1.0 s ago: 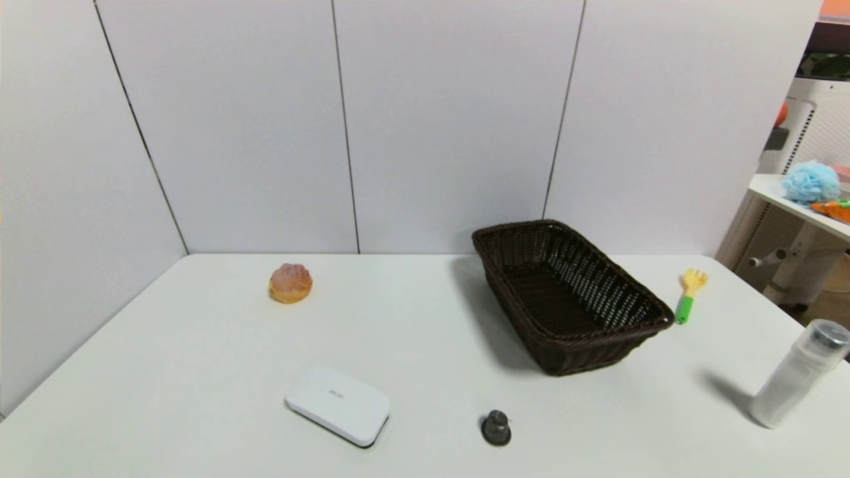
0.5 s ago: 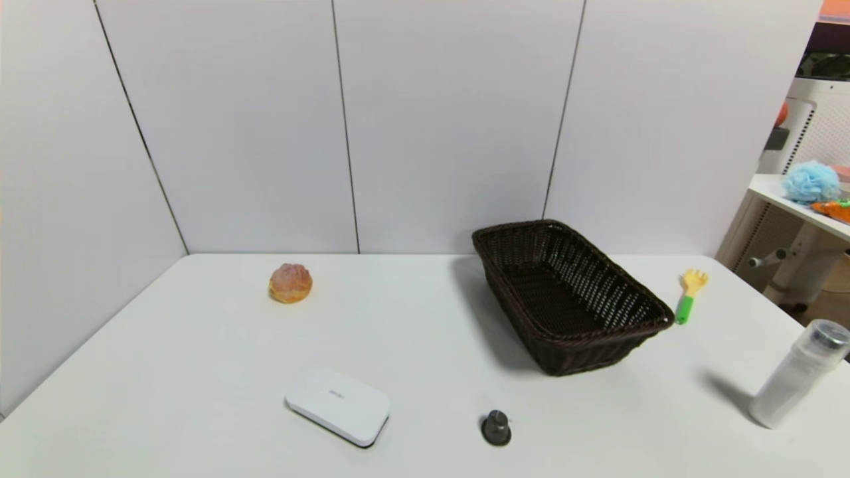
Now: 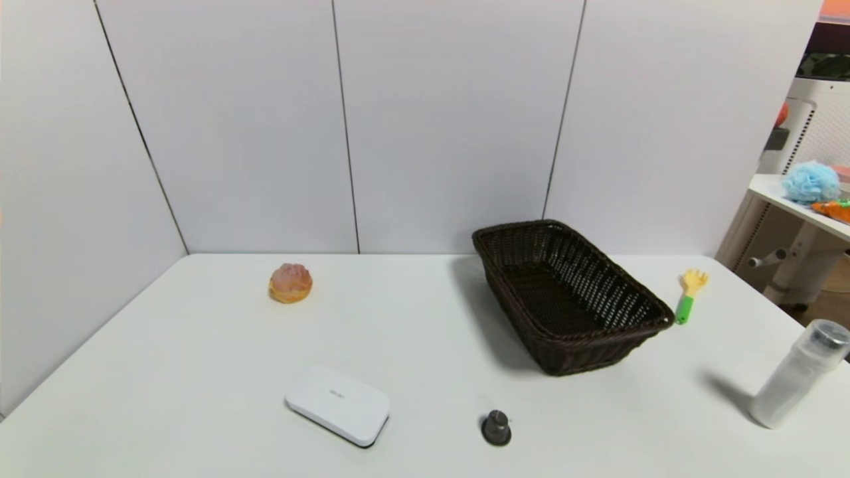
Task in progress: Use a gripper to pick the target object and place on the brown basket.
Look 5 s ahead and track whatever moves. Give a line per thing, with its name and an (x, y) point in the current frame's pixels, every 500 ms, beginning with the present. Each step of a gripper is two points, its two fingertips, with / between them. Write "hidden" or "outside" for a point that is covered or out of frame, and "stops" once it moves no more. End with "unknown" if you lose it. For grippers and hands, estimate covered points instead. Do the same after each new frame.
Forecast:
toy cream puff pastry: (290, 283) (290, 283) (290, 283) (290, 283) (290, 283) (291, 281) (292, 280) (333, 235) (450, 205) (550, 247) (573, 280)
black two-finger gripper: outside (85, 243)/(89, 248) (275, 190)/(279, 193) (291, 239)/(311, 246) (280, 260)/(316, 271) (284, 264)/(309, 274) (288, 268)/(303, 278) (331, 226)/(344, 234) (449, 199)/(459, 206) (546, 236)/(559, 247) (549, 249)/(576, 268)

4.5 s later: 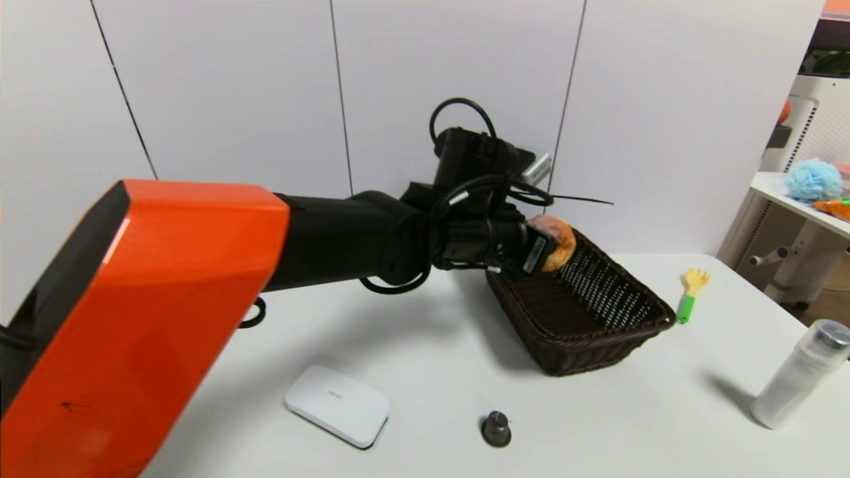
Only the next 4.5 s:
toy cream puff pastry: (549, 244) (571, 278) (594, 311) stops
black two-finger gripper: (546, 235)/(558, 246) (549, 249)/(575, 267) (552, 262)/(592, 288) (491, 255)/(536, 276) (237, 294)/(300, 335) (58, 374)/(145, 418) outside outside outside outside

